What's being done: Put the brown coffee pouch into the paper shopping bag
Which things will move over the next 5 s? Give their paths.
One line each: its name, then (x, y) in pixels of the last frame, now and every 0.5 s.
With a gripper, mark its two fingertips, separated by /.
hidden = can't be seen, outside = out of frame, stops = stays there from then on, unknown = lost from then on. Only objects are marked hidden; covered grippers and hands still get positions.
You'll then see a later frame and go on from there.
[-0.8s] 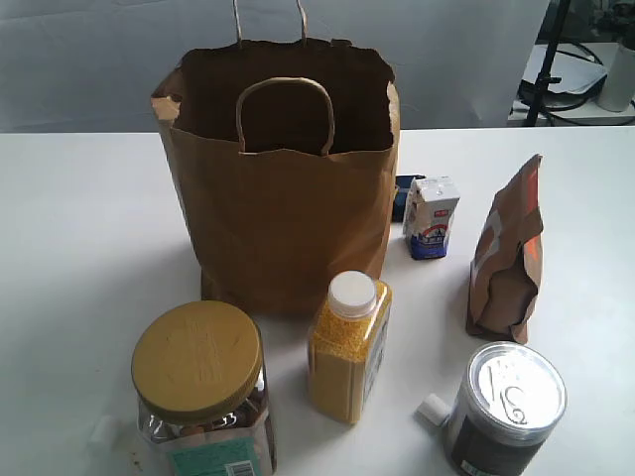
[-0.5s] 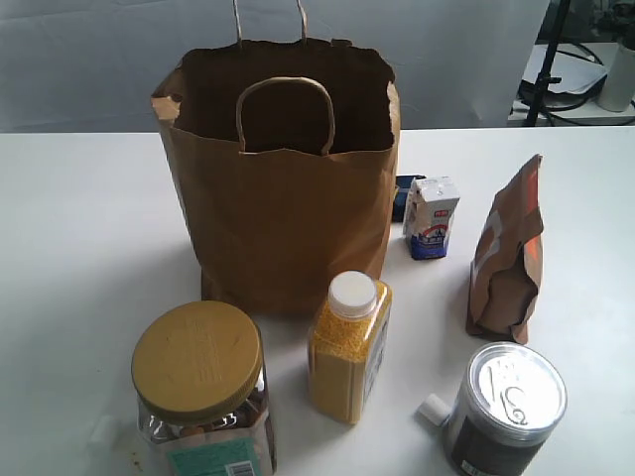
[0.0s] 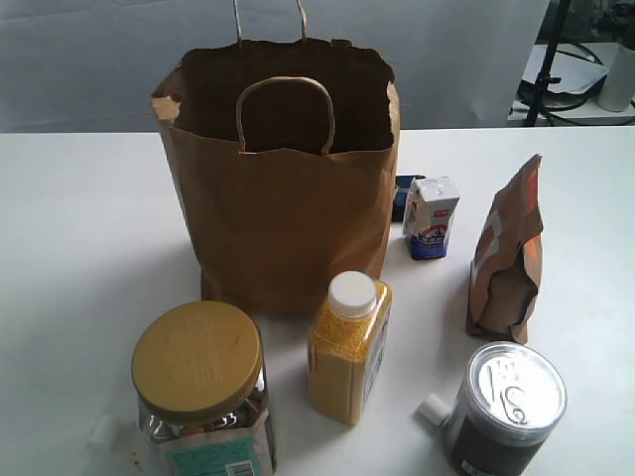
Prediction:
brown coffee pouch: (507, 254) (507, 254) (499, 262) (486, 266) (526, 229) (544, 161) (486, 2) hidden (333, 18) (320, 74) hidden
black robot gripper: outside (566, 139)/(624, 162) (469, 221)/(519, 235) (455, 237)/(501, 247) (504, 193)/(535, 205) (544, 159)/(562, 172) outside outside outside (310, 25)/(317, 52) (383, 18)/(388, 53)

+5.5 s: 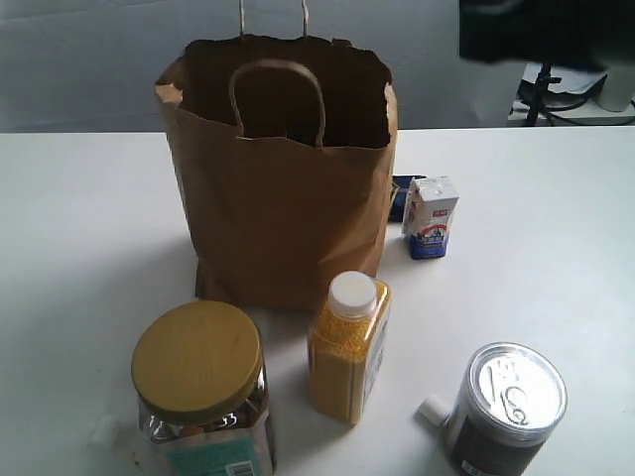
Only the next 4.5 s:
black robot gripper: (462, 10)/(464, 55) (583, 155)/(581, 257) outside outside outside outside outside outside outside outside

